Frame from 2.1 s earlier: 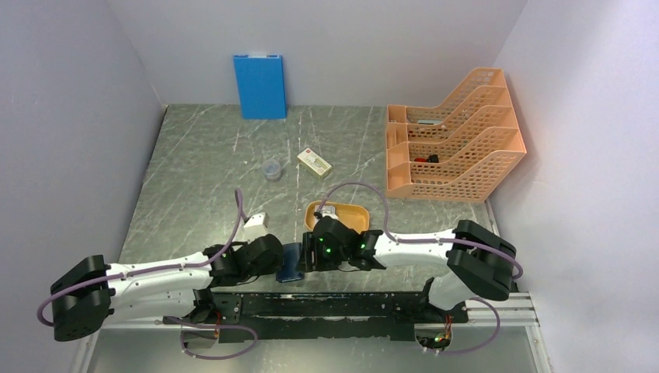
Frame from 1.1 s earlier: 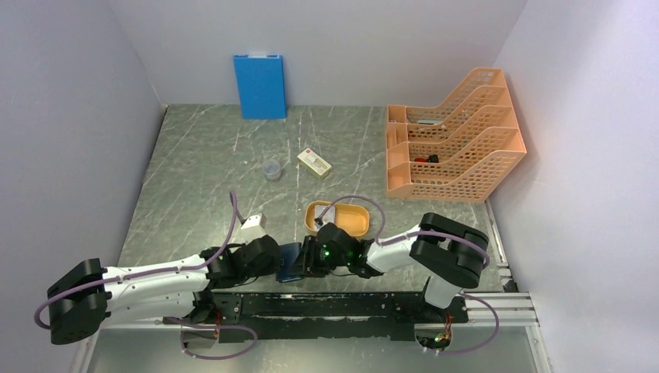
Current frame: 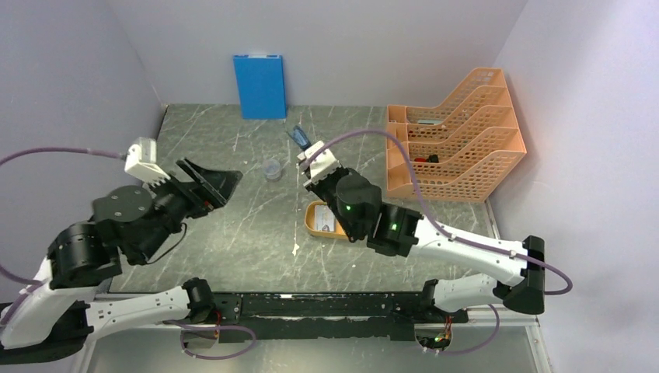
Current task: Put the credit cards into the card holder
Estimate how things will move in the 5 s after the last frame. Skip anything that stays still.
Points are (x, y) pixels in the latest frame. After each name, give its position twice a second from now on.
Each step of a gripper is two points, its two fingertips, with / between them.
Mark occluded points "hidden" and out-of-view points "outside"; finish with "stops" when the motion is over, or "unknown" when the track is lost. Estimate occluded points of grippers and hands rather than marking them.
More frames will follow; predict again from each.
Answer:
navy blue card holder: (303, 143) (326, 162) (332, 164) (328, 168) (328, 170) (287, 170) (264, 190) (282, 226) (286, 240) (283, 229) (285, 198)
robot's left gripper: (219, 182)/(242, 172) (276, 176)/(301, 175) (299, 181)/(323, 178) (311, 180)/(327, 177) (316, 178)/(326, 176) (296, 181)/(297, 181) (258, 204)/(259, 206) (271, 236)/(271, 239) (276, 241)/(276, 245) (267, 208)/(267, 253) (284, 189)/(285, 221)
robot's right gripper: (317, 161)/(319, 159) (342, 166)/(344, 165) (341, 169)/(343, 168) (341, 170)/(342, 169) (340, 171)/(342, 170) (307, 195)/(324, 175) (311, 209)/(321, 175) (305, 252)/(299, 218) (300, 247)/(296, 232) (296, 235)/(295, 232) (298, 198)/(297, 196)

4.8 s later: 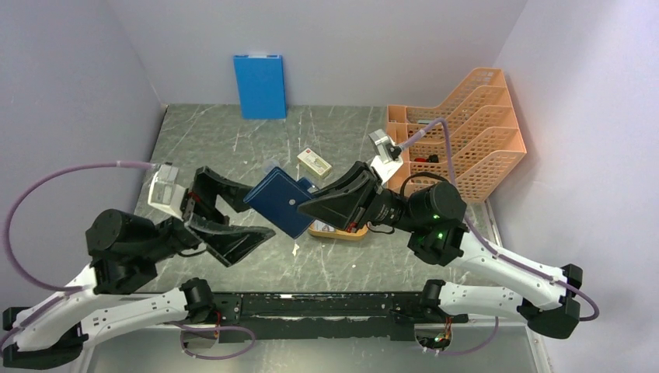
navy blue card holder: (282, 201) (293, 190) (295, 186) (294, 186) (292, 185) (282, 188) (274, 196) (276, 201) stops
robot's left gripper: (274, 192)/(275, 227) (295, 187)/(295, 205) (297, 189)/(297, 200) (299, 190)/(300, 196) (298, 192)/(298, 192) (282, 192)/(283, 192) (279, 203)/(280, 203) (278, 206)/(279, 207) stops
robot's right gripper: (298, 202)/(297, 200) (304, 191)/(303, 189) (308, 186)/(308, 184) (307, 186)/(307, 185) (307, 187)/(306, 186) (316, 203)/(323, 190) (326, 188)/(336, 181) (313, 193)/(320, 188) (311, 190)/(315, 187) (307, 191)/(311, 188) (305, 190)/(315, 184)

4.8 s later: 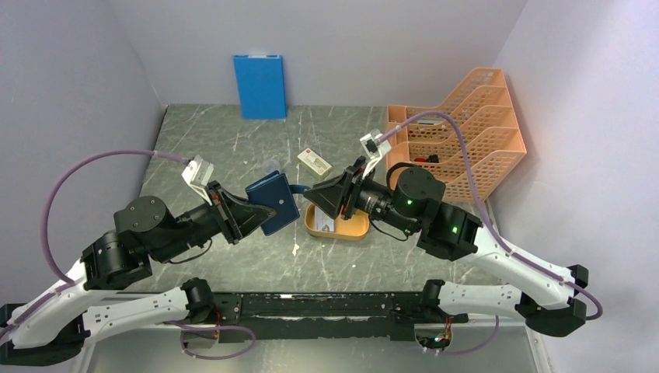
navy blue card holder: (274, 203) (274, 203) (272, 203) (271, 203) (271, 203) (271, 203) (271, 203) (270, 203) (278, 194) (282, 195) (286, 196)
robot's left gripper: (274, 208)/(275, 208) (274, 207)/(275, 208) (272, 207)/(273, 208) (272, 207)/(273, 208) (272, 207)/(272, 208) (272, 207)/(272, 208) (271, 208)/(272, 209) (271, 208)/(272, 209) (280, 198)/(281, 199) (283, 199)/(284, 200) (288, 201)/(289, 201)
robot's right gripper: (305, 191)/(313, 185) (308, 190)/(315, 186) (305, 192)/(309, 189) (304, 192)/(310, 188) (305, 188)/(308, 186) (303, 189)/(306, 187) (303, 189)/(306, 187) (304, 189)/(304, 189) stops

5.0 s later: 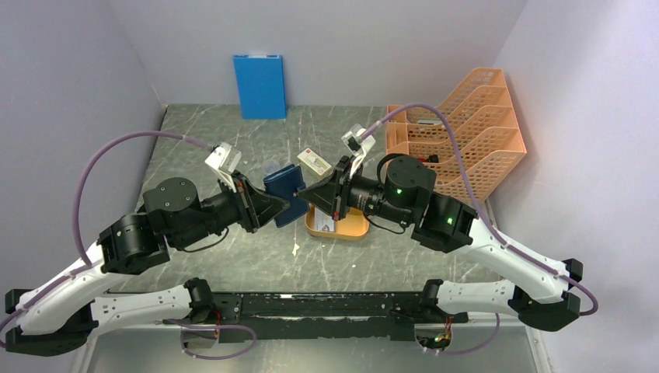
robot's left gripper: (288, 201)/(289, 201) (288, 201)/(289, 202) (286, 201)/(287, 202) (285, 201)/(287, 202) (286, 201)/(287, 202) (289, 201)/(290, 202) (289, 201)/(290, 202) (289, 203)/(290, 204) (288, 206)/(289, 207) (284, 210)/(285, 211) (284, 214)/(285, 214)
robot's right gripper: (300, 192)/(300, 192) (299, 192)/(300, 192) (297, 192)/(297, 192) (296, 192)/(296, 192) (295, 192)/(295, 192) (296, 192)/(296, 192) (294, 193)/(294, 193) (293, 195)/(293, 195) (289, 198)/(289, 198) (286, 203)/(286, 203) (275, 207)/(284, 200)

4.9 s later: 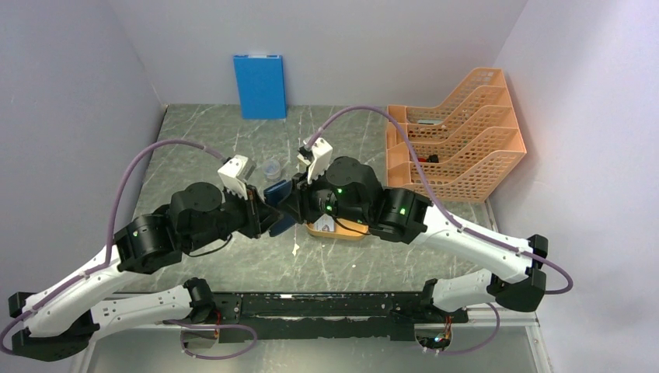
robot's left gripper: (283, 212)/(284, 213) (290, 212)/(291, 213) (272, 214)/(272, 214) (284, 225)/(284, 226) (286, 228)/(286, 230) (287, 226)/(287, 228) (289, 220)/(289, 222) (287, 223)/(287, 225) (285, 226)/(285, 227) (285, 225)/(285, 226) (289, 220)/(288, 234)
robot's right gripper: (277, 207)/(283, 202) (272, 222)/(284, 207) (322, 232)/(329, 210) (310, 241)/(308, 217) (298, 235)/(296, 216) (288, 224)/(290, 210) (287, 215)/(289, 210) (294, 224)/(300, 207) (298, 233)/(299, 222) (293, 232)/(293, 230) (296, 229)/(296, 228)

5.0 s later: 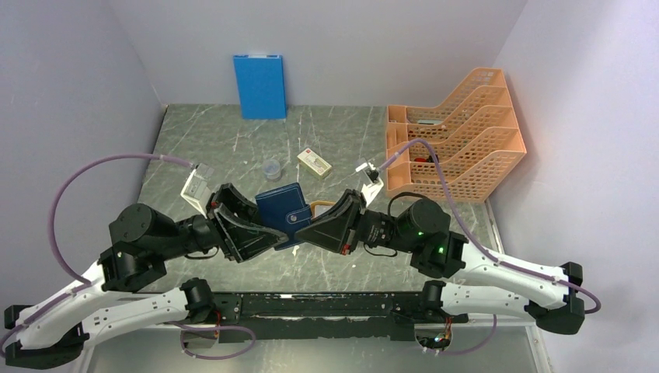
navy blue card holder: (285, 216) (286, 212) (289, 211) (290, 211) (290, 211) (287, 211) (285, 217) (286, 227) (284, 233) (251, 211) (237, 181)
robot's left gripper: (289, 221)/(289, 234) (287, 223)/(287, 227) (287, 222)/(287, 230) (286, 222)/(286, 229) (291, 223)/(291, 226) (289, 224)/(290, 225) (270, 221)/(271, 222) (274, 251)/(275, 252) (282, 241)/(284, 241) (244, 215)/(245, 214) (244, 185)/(245, 184)
robot's right gripper: (296, 229)/(296, 228) (295, 225)/(296, 224) (296, 225)/(296, 223) (299, 225)/(299, 223) (298, 226)/(298, 225) (296, 227)/(296, 226) (309, 230)/(318, 214) (311, 231)/(325, 213) (316, 236)/(330, 220) (324, 241)/(338, 226) (321, 242)/(336, 227)

